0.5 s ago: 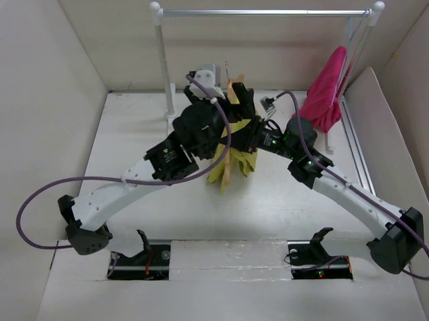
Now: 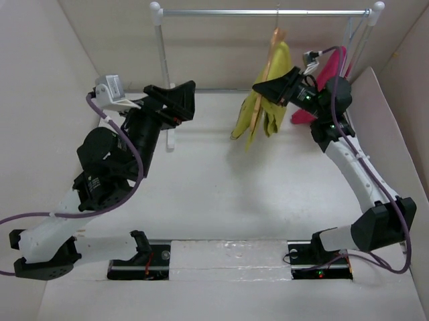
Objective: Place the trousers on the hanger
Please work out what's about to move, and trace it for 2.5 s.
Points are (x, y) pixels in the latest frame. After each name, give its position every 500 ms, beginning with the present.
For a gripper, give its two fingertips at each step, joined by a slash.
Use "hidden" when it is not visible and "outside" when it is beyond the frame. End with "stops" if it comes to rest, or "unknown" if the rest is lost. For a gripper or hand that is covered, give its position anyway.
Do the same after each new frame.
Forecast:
yellow-green trousers: (266, 97) (290, 98) (298, 98) stops
wooden hanger: (266, 76) (289, 65) (306, 65) stops
robot's left gripper: (167, 90)/(197, 81) (183, 140)/(211, 135) (188, 149)/(215, 144) (206, 154)/(235, 154) (179, 125)/(205, 116) (170, 152)/(195, 145)
robot's right gripper: (254, 84)/(255, 85) (280, 69)/(280, 71) (298, 69)/(298, 71) (309, 70)/(314, 75) (315, 99)/(315, 99) (284, 180)/(294, 178)

